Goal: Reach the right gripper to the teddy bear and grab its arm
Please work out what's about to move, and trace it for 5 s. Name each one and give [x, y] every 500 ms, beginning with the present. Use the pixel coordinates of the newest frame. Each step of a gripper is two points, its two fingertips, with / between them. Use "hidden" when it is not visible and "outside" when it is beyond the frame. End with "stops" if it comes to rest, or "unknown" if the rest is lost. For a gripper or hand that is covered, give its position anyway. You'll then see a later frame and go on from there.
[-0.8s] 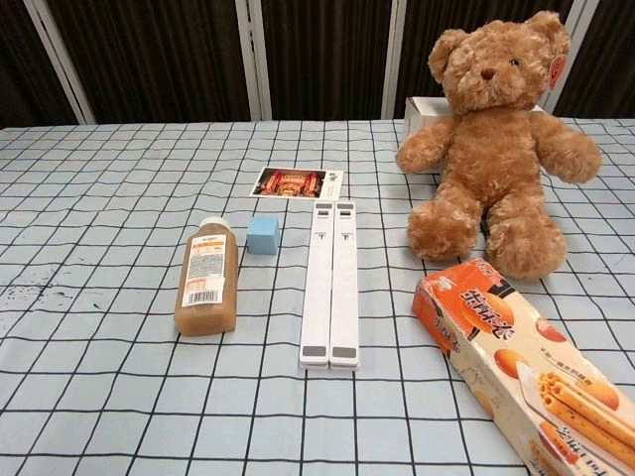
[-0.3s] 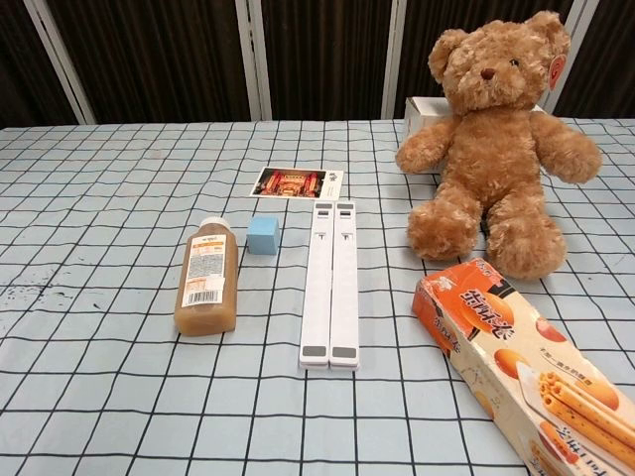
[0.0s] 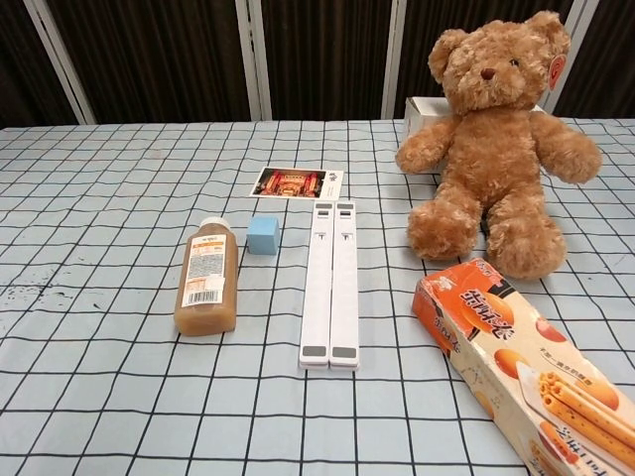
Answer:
black gripper with orange fingertips: outside outside [614, 148]/[615, 125] [590, 153]/[594, 126] [563, 157]/[570, 129] [558, 158]/[566, 138] [548, 130]/[556, 116] [547, 141]/[555, 126] [542, 151]/[550, 134] [548, 150]/[555, 133] [554, 155]/[562, 138]

